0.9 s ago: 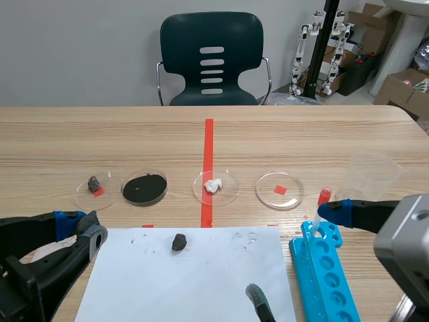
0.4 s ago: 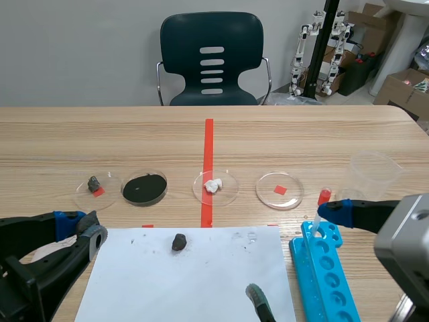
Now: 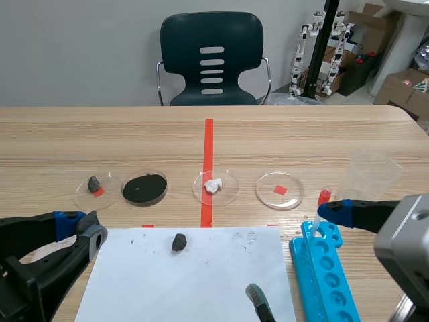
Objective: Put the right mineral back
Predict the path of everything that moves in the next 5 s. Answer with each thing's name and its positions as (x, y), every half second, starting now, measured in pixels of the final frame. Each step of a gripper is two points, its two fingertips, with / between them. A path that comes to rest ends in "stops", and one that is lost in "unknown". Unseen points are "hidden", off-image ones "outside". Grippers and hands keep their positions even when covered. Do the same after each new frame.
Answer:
dark brownish mineral: (88, 223) (133, 205) hidden hidden hidden hidden (239, 229) hidden hidden hidden hidden
robot's left gripper: (86, 228)/(95, 234) (131, 210)/(140, 214) (198, 184)/(207, 186) (226, 215)/(234, 216) (237, 232)/(244, 233) (232, 227)/(255, 233) (219, 197)/(264, 207) (204, 199)/(250, 208) (201, 199)/(253, 209) stops

